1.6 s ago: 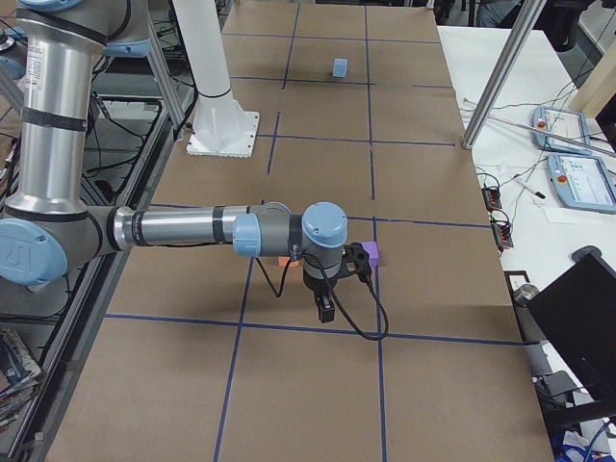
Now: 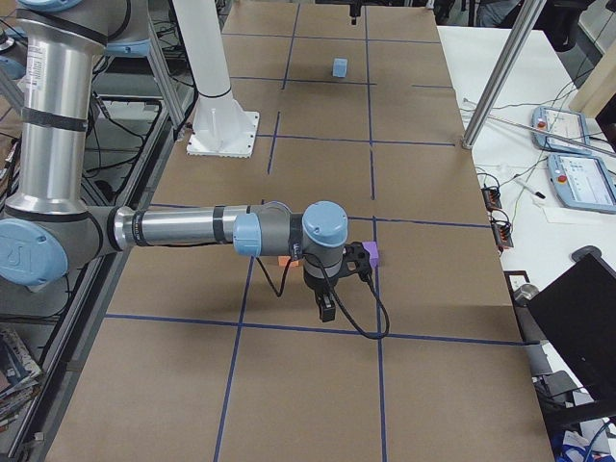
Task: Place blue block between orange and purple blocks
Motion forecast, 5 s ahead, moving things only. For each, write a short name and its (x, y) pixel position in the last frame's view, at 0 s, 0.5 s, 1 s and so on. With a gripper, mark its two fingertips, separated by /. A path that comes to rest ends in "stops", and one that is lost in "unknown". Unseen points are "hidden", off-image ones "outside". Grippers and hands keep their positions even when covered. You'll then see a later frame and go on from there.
light blue block: (340, 67) (340, 67) (340, 67) (342, 70) (347, 77) (349, 86) (345, 101) (340, 116) (336, 130) stops
robot's left gripper: (358, 19)/(353, 26) (347, 50)/(345, 59) (342, 63)/(340, 72) (340, 66)/(339, 76) (343, 71)/(343, 77) (350, 90)/(350, 97) (342, 123)/(342, 131) (335, 128)/(334, 139) (344, 102)/(344, 115) (354, 62)/(351, 73) (363, 19)/(357, 29)
robot's right gripper: (315, 284)/(324, 316) (315, 283)/(324, 315) (315, 284)/(324, 315) (315, 284)/(324, 316) (315, 284)/(324, 315) (315, 284)/(324, 316) (315, 284)/(324, 316) (315, 284)/(324, 316) (326, 270)/(334, 301) (339, 223)/(343, 251) (347, 164)/(347, 187)

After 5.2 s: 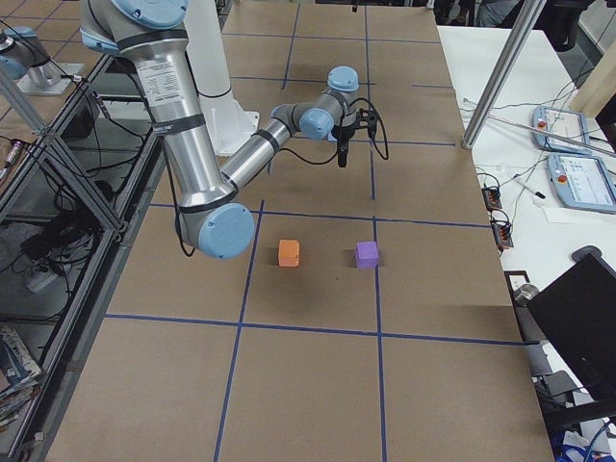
light blue block: (336, 130) (336, 130) (336, 130) (336, 130) (336, 130) (336, 130) (340, 130) (338, 159) (334, 197) (330, 234) (331, 243)
robot's left gripper: (359, 4)/(353, 13) outside stops
robot's right gripper: (343, 145)/(342, 165) (332, 123)/(330, 140) (336, 112)/(333, 127) (336, 116)/(333, 130) (334, 123)/(333, 135) (334, 127)/(334, 139) (337, 129)/(337, 137) (345, 146)/(346, 155) (338, 195)/(341, 208) (327, 230)/(329, 244) (331, 244)/(332, 259)

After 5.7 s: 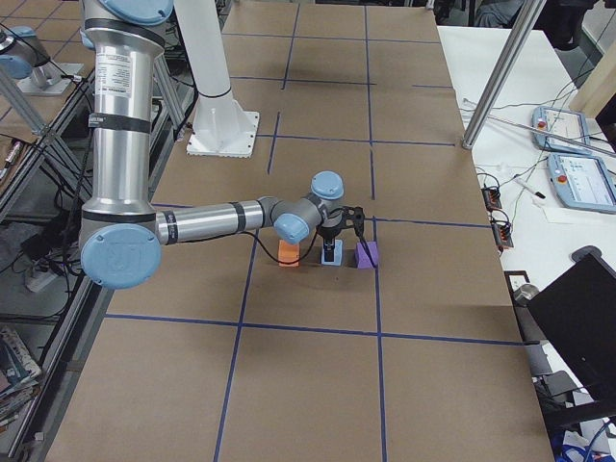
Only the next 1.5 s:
robot's right gripper: (330, 236)/(330, 260) (334, 237)/(339, 261) (314, 265)/(319, 296) (305, 274)/(308, 307)

